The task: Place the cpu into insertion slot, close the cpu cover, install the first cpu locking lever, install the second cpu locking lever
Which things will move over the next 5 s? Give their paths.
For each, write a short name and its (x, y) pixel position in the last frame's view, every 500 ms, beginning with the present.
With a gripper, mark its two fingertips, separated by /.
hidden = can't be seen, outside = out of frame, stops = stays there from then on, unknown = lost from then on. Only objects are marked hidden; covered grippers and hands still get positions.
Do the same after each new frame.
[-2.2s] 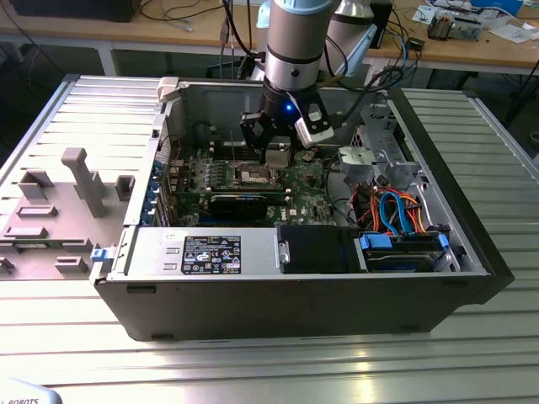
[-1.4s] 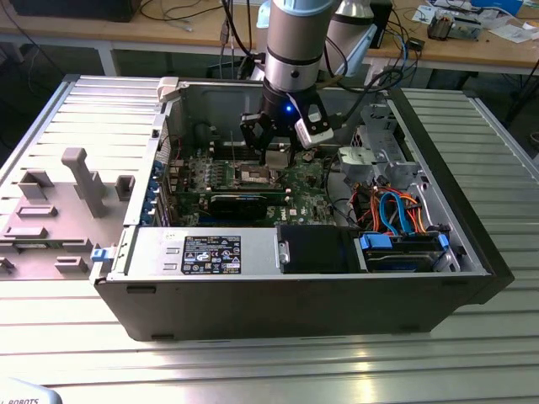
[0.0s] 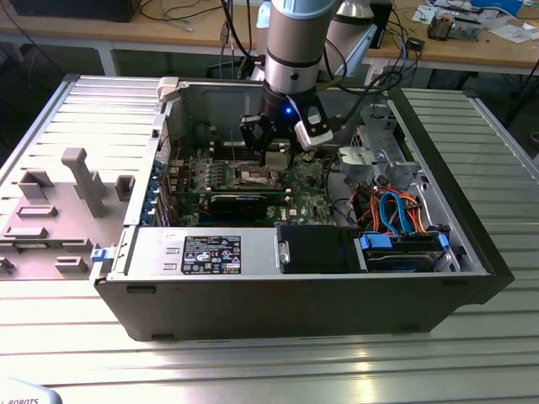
silver CPU chip: (276, 161) (276, 161) (276, 161) (275, 159) (273, 157) (269, 155) (264, 153) (259, 152) stops
gripper: (287, 165)/(264, 164) (287, 166)/(264, 165) (287, 166)/(263, 165) (288, 162)/(264, 160) (286, 161)/(262, 160) (280, 160)/(256, 159) (273, 157)/(249, 156) stops

